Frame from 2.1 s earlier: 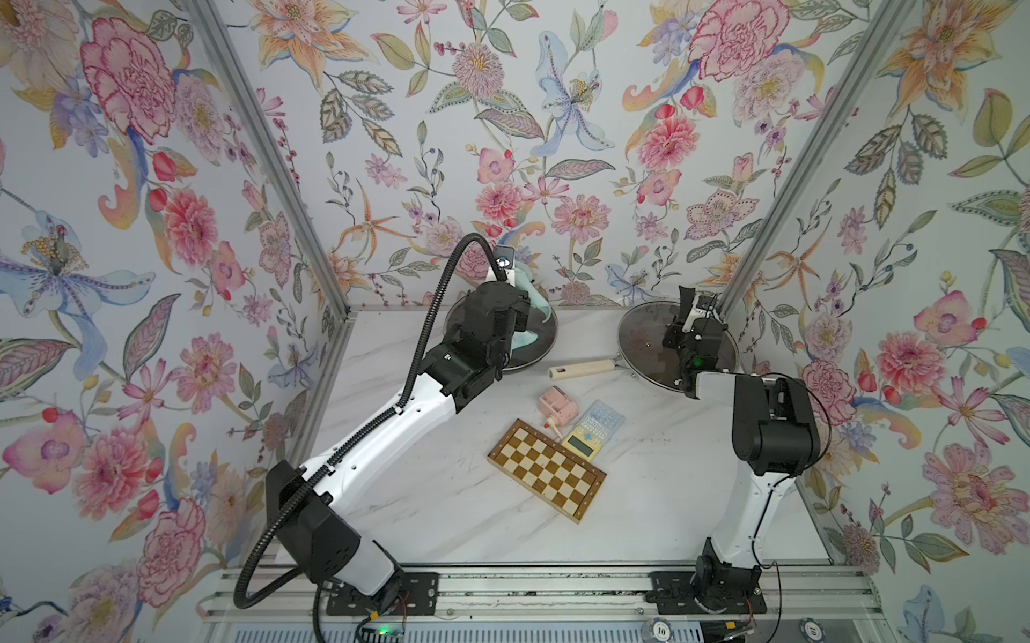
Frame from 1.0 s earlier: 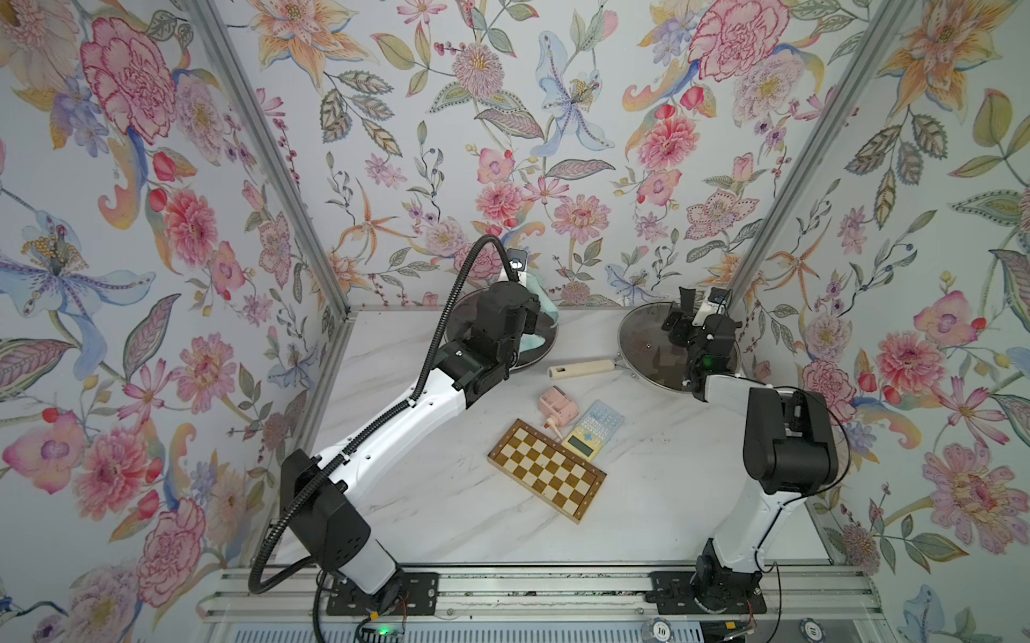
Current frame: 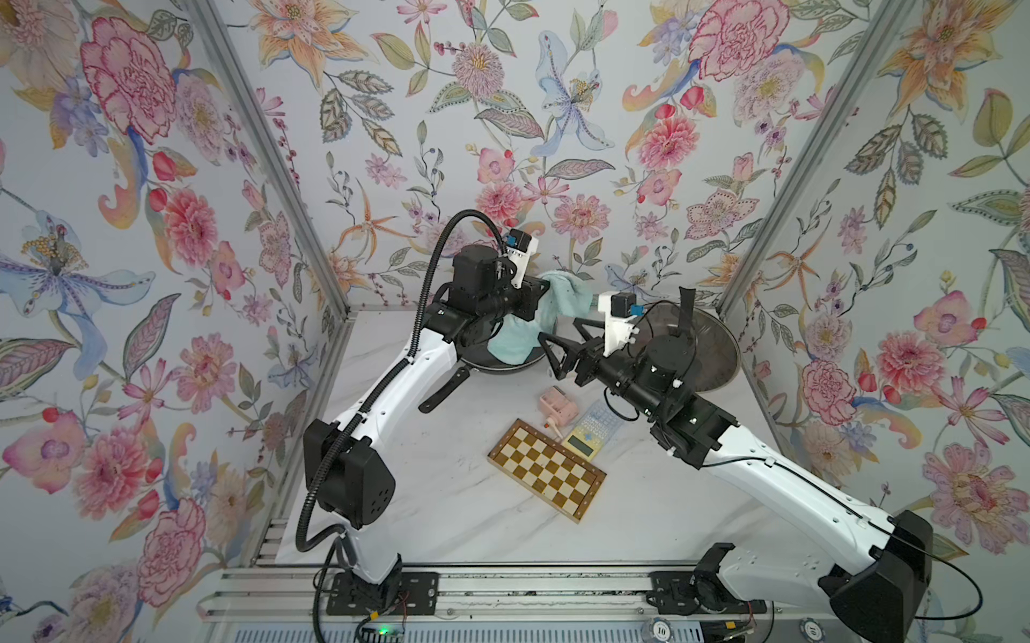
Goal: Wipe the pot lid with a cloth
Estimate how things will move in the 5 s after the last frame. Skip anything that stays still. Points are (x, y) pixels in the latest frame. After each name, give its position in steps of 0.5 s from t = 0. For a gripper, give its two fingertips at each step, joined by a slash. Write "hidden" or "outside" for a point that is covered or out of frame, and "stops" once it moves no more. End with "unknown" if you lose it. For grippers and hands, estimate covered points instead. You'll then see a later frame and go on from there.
mint green cloth: (541, 317) (538, 325) (533, 325) (526, 320) (523, 315) (525, 311) (607, 288) (687, 291) (692, 293) (681, 293) (684, 290)
robot's left gripper: (546, 284)/(547, 285) (558, 292)/(559, 293) (557, 292)/(558, 292) (545, 285)/(546, 285) (544, 281)/(546, 282) (529, 277)/(543, 279) (490, 271)/(525, 286) (483, 300)/(512, 317) (490, 299)/(516, 316) (498, 304)/(514, 314) (501, 304)/(510, 309)
robot's right gripper: (540, 336)/(573, 323) (550, 314)/(578, 286) (529, 323)/(555, 291) (511, 319)/(542, 291) (505, 313)/(527, 296) (523, 299)/(525, 298) (601, 282)/(604, 281) (699, 284)/(702, 284) stops

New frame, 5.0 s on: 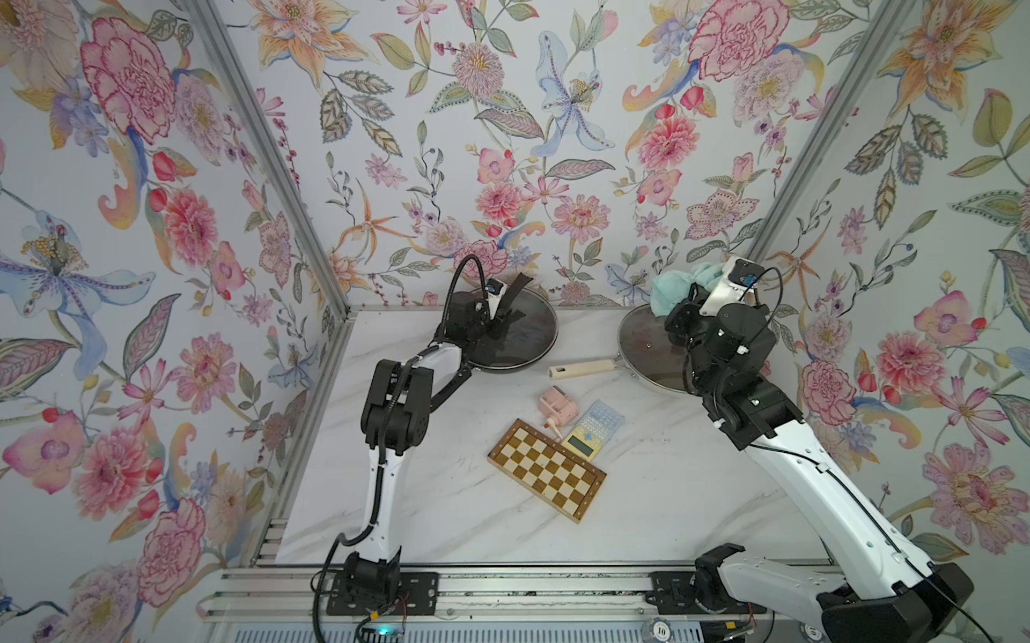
mint green cloth: (684, 289) (679, 301) (597, 297) (503, 292) (532, 255) (495, 308) (485, 289) (566, 223) (527, 267) (543, 248) (624, 261)
glass pot lid with black handle: (502, 325) (505, 304) (505, 262) (500, 272) (508, 270) (507, 259) (499, 257) (520, 274) (517, 270) (519, 267) (521, 279)
robot's left gripper: (502, 304)/(510, 309) (497, 282)/(506, 283) (492, 246)/(494, 240) (498, 259)/(496, 253) (503, 267)/(500, 262) (500, 237)/(497, 233) (495, 238)/(493, 234) (511, 263)/(511, 258) (507, 253)/(508, 250) (505, 241)/(506, 238) (514, 260)/(517, 257)
robot's right gripper: (695, 284)/(698, 285) (687, 297)/(690, 298) (593, 286)/(595, 286) (486, 286)/(487, 285) (540, 226)/(541, 225) (490, 302)/(491, 302) (473, 280)/(474, 278) (560, 205)/(561, 205) (515, 275)/(517, 275) (526, 236)/(527, 235) (623, 258)/(625, 258)

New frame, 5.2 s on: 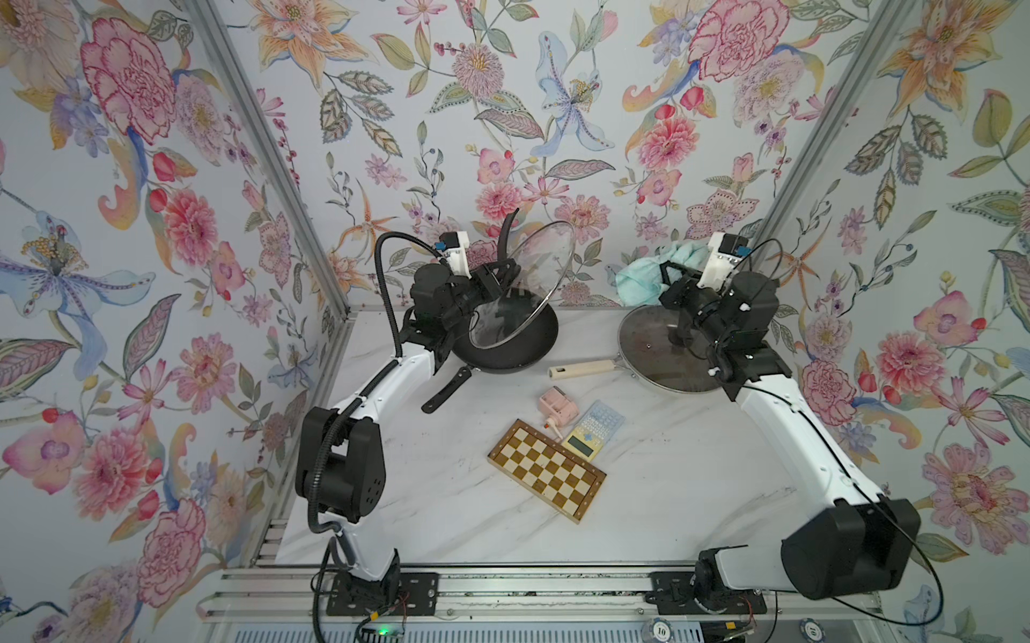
mint green cloth: (657, 276) (572, 311) (531, 354) (566, 297) (569, 272) (580, 316) (558, 343) (591, 300) (594, 299) (622, 300) (620, 298)
glass pot lid with black handle: (521, 285) (533, 296) (539, 280) (543, 316) (554, 337) (547, 328) (544, 308) (541, 327) (552, 331) (569, 331) (574, 337)
robot's left gripper: (508, 264)/(515, 261) (517, 271)/(529, 271) (526, 257)/(540, 258) (529, 292)/(542, 297) (541, 306)/(555, 312) (536, 296)/(550, 301) (539, 286)/(552, 291) (537, 299)/(550, 305) (547, 301)/(559, 308) (576, 296)/(587, 305) (588, 316)/(596, 327)
robot's right gripper: (661, 263)/(664, 264) (563, 304)/(566, 302) (532, 341)/(534, 340) (577, 292)/(579, 291) (560, 267)/(562, 267) (587, 318)/(590, 317) (552, 344)/(554, 343) (591, 295)/(593, 295) (597, 297)/(599, 297) (617, 300)/(619, 300) (600, 290)/(601, 290)

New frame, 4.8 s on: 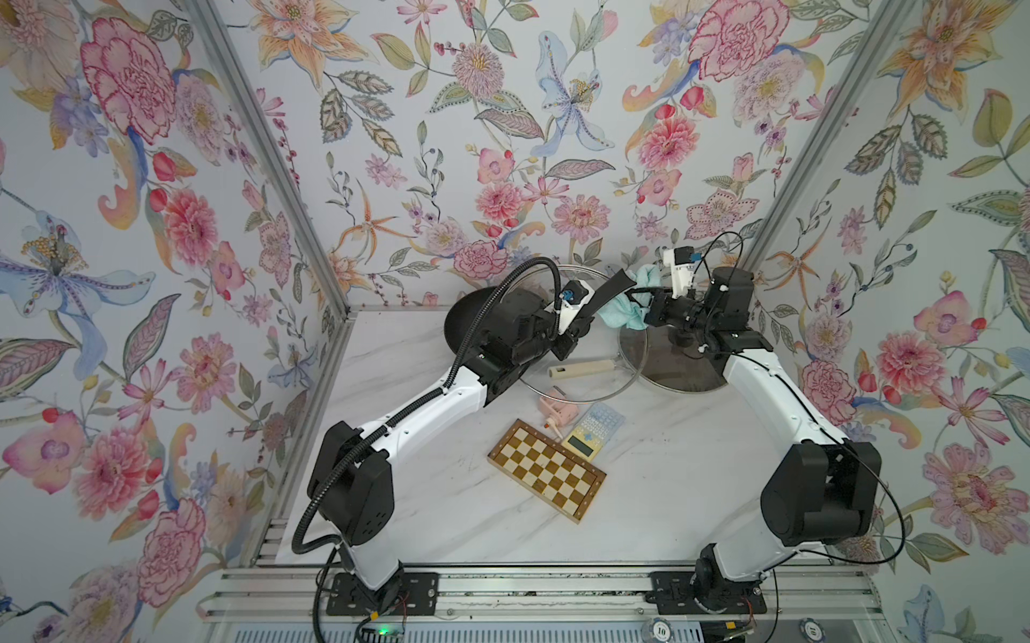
mint green cloth: (631, 299) (607, 298) (622, 313) (607, 314) (563, 302) (538, 302) (566, 314) (679, 263) (649, 280) (560, 324) (577, 331)
glass pot lid with black handle: (575, 333) (573, 342) (576, 340) (571, 303) (544, 264) (521, 258) (518, 263) (573, 323) (590, 361) (591, 382) (582, 389)
robot's left gripper: (584, 307)/(593, 318) (581, 316)/(590, 327) (579, 320)/(587, 332) (559, 279)/(571, 284) (535, 244)/(548, 243) (496, 245)/(508, 241) (502, 251)/(515, 248) (570, 280)/(580, 289) (603, 349)/(607, 363) (604, 367)/(605, 381) (592, 375)/(592, 389)
robot's right gripper: (626, 293)/(627, 293) (589, 292)/(590, 292) (613, 304)/(615, 304) (636, 317)/(638, 318) (552, 297)/(554, 298) (518, 287)/(521, 287) (568, 307)/(571, 306) (702, 257)/(705, 257) (621, 268)/(623, 268) (539, 334)/(539, 333) (536, 349)/(537, 349)

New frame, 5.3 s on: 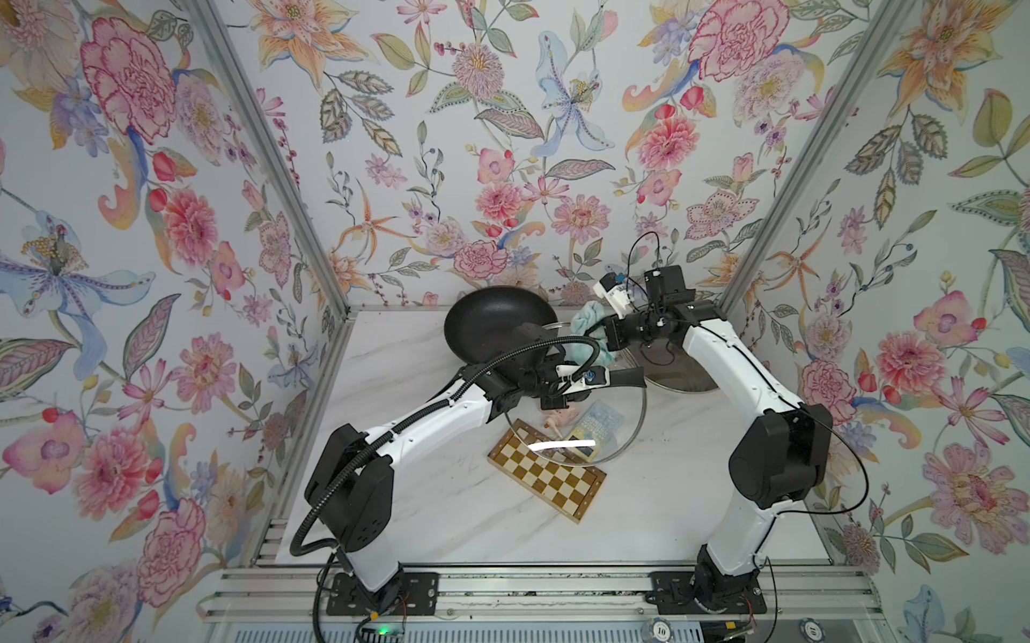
mint green cloth: (591, 336) (583, 329) (590, 327) (665, 339) (729, 336) (740, 349) (736, 351) (737, 342) stops
glass pot lid with black handle: (575, 394) (560, 388) (552, 372) (540, 339) (512, 298) (506, 304) (507, 319) (507, 322) stops
robot's left gripper: (587, 374)/(588, 389) (581, 365)/(583, 379) (577, 364)/(580, 377) (537, 293)/(545, 303) (497, 262)/(507, 266) (497, 280)/(507, 283) (503, 299)/(513, 302) (502, 299)/(512, 302) (499, 302)/(509, 304) (496, 306)/(506, 308) (488, 304)/(512, 309)
robot's right gripper: (584, 337)/(585, 337) (576, 333)/(578, 332) (567, 323)/(569, 323) (691, 328)/(693, 329) (738, 323)/(740, 324) (745, 342)/(747, 343) (740, 343)/(743, 344) (742, 336)/(744, 337) stops

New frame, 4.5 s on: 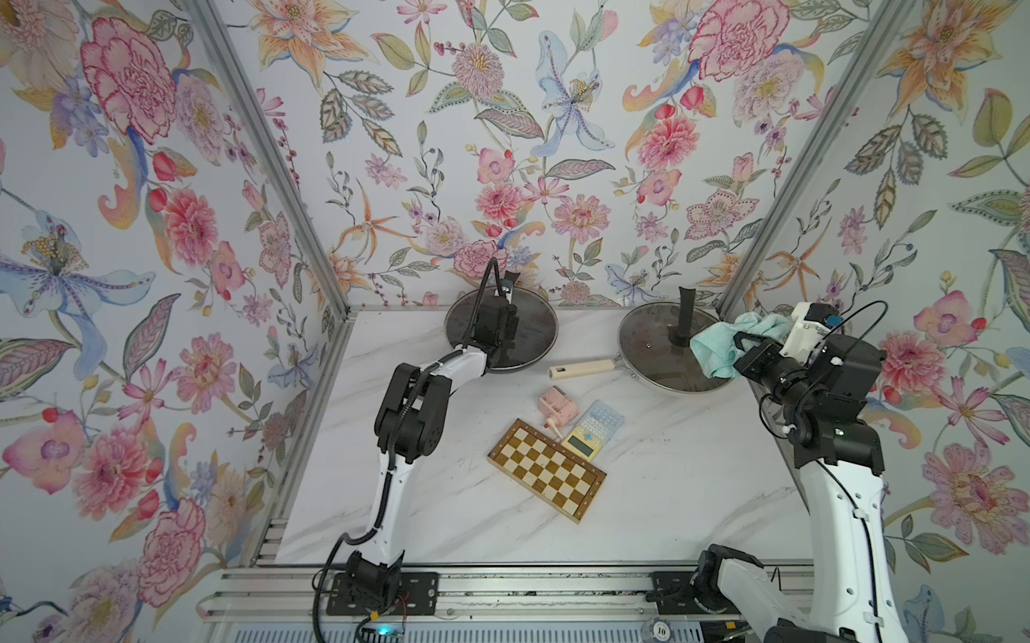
mint green cloth: (732, 342) (732, 342) (682, 336) (566, 338) (541, 344) (549, 360) (552, 411) stops
robot's left gripper: (496, 306)/(506, 308) (489, 304)/(511, 309) (463, 261)/(506, 270) (507, 284)/(542, 305) (536, 311)/(549, 320) (519, 339)/(523, 341) (492, 349)/(512, 356) (398, 364)/(443, 366) (356, 415)/(399, 407) (360, 400)/(403, 393) (362, 399)/(405, 393)
robot's right gripper: (737, 336)/(739, 337) (736, 336)/(738, 337) (687, 328)/(689, 329) (565, 332)/(567, 331) (529, 341)/(534, 338) (537, 348)/(564, 330) (580, 334)/(616, 320) (710, 372)/(757, 388) (696, 416)/(740, 429) (668, 401)/(710, 404) (652, 399)/(691, 398)

